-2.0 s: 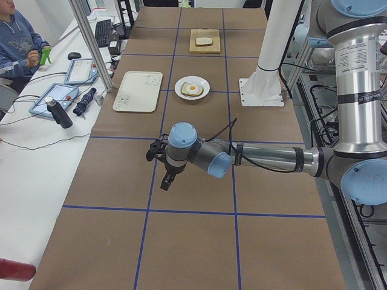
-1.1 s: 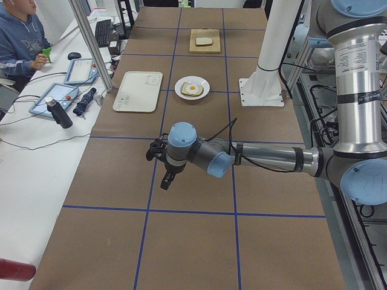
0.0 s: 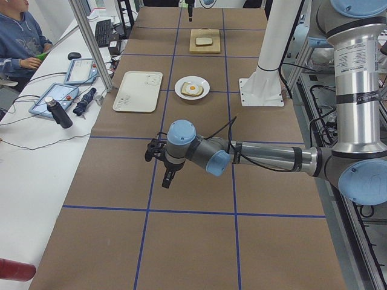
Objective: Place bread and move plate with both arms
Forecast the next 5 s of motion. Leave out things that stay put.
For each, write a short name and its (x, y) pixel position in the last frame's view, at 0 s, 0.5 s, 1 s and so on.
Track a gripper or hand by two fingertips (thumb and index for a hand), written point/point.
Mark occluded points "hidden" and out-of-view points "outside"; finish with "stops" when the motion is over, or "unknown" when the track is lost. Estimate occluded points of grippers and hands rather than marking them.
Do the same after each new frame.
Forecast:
plain bread slice: (204, 42) (204, 42) (204, 42) (204, 42) (204, 42) (204, 42) (204, 42) (202, 41) (193, 46) (191, 63) (192, 80)
hand on the left: (38, 59)/(42, 62) (51, 58)/(55, 59) (64, 57)/(69, 56) (74, 57)/(80, 54) stops
hand on the right: (46, 49)/(50, 48) (65, 41)/(71, 40) (85, 33)/(92, 31) (100, 27)/(108, 24) stops
robot's left gripper: (166, 184)/(173, 166) (165, 182)/(172, 164) (165, 181)/(172, 163) (164, 180)/(171, 162) (164, 180)/(171, 162) (165, 180)/(172, 162) (166, 180)/(172, 162) (166, 180)/(173, 162) (167, 179)/(173, 161) (167, 178)/(174, 160) (167, 176)/(173, 157)
robot's right gripper: (190, 22)/(190, 18) (194, 31)/(194, 28) (198, 36)/(197, 32) (199, 38)/(198, 34) (199, 38)/(199, 36) (199, 38)/(199, 37) (198, 37)/(198, 36) (197, 33)/(197, 33) (187, 37)/(187, 37) (184, 58)/(184, 58) (185, 75)/(185, 75)

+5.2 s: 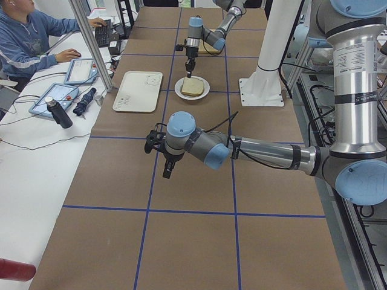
robot's left gripper: (166, 174)/(173, 156) (163, 170)/(169, 151) (161, 158)/(165, 140) (161, 156)/(164, 138) (163, 130)/(164, 113) (179, 105)/(177, 92) (192, 100)/(189, 88) (193, 103)/(190, 92) (193, 100)/(191, 93) (191, 100)/(189, 92) (186, 99)/(184, 90)
robot's right gripper: (188, 77)/(188, 77) (191, 78)/(191, 78) (188, 77)/(188, 77) (185, 78)/(186, 77) (186, 69)/(190, 68) (179, 53)/(182, 51) (176, 42)/(177, 37) (176, 38)/(176, 33) stops

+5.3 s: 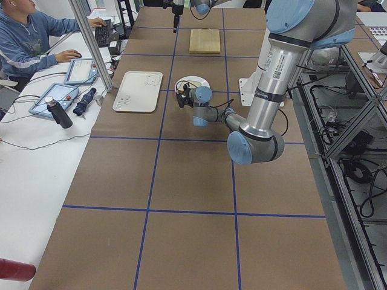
plain bread slice: (190, 86) (190, 86) (190, 86) (190, 86) (190, 86) (189, 85) (184, 78) (170, 77) (152, 80) (139, 83) (139, 85)
white round plate: (192, 88) (192, 88) (192, 88) (192, 88) (192, 87) (191, 86) (186, 80) (172, 78) (154, 82) (142, 85) (141, 87)
toast with fried egg: (192, 89) (192, 89) (192, 89) (192, 89) (192, 89) (191, 88) (186, 82) (172, 80) (153, 84) (141, 86) (141, 88)
hand on the right: (100, 26)/(106, 25) (100, 26)/(106, 25) (98, 25)/(104, 23) (96, 24)/(101, 21) (93, 22)/(98, 18) (94, 24)/(100, 20) stops
robot's left gripper: (187, 100)/(184, 92) (190, 101)/(187, 92) (193, 101)/(190, 93) (195, 100)/(193, 93) (195, 98)/(194, 95) (195, 96)/(195, 95) (193, 88)/(193, 87) (178, 83)/(178, 82) (157, 86)/(156, 85) (149, 90)/(148, 89) (147, 91)/(147, 91)

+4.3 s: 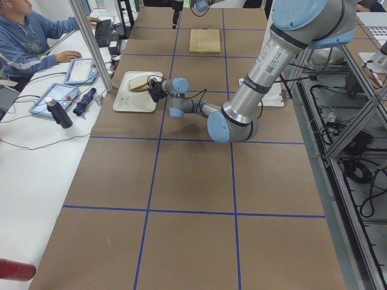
robot's left gripper: (151, 90)/(150, 89) (147, 91)/(147, 90) (148, 92)/(148, 91) (155, 95)/(148, 85) (163, 100)/(157, 87) (157, 123)/(155, 107) (136, 151)/(139, 134) (136, 164)/(143, 149) (148, 169)/(155, 153) (153, 169)/(162, 152) (152, 176)/(162, 159)
robot's right gripper: (173, 28)/(175, 24) (174, 27)/(175, 23) (174, 27)/(175, 22) (173, 26)/(175, 22) (173, 25)/(175, 21) (174, 21)/(175, 17) (174, 19)/(175, 14) (174, 17)/(174, 11) (177, 13)/(177, 7) (180, 11)/(179, 5) (180, 11)/(179, 5)

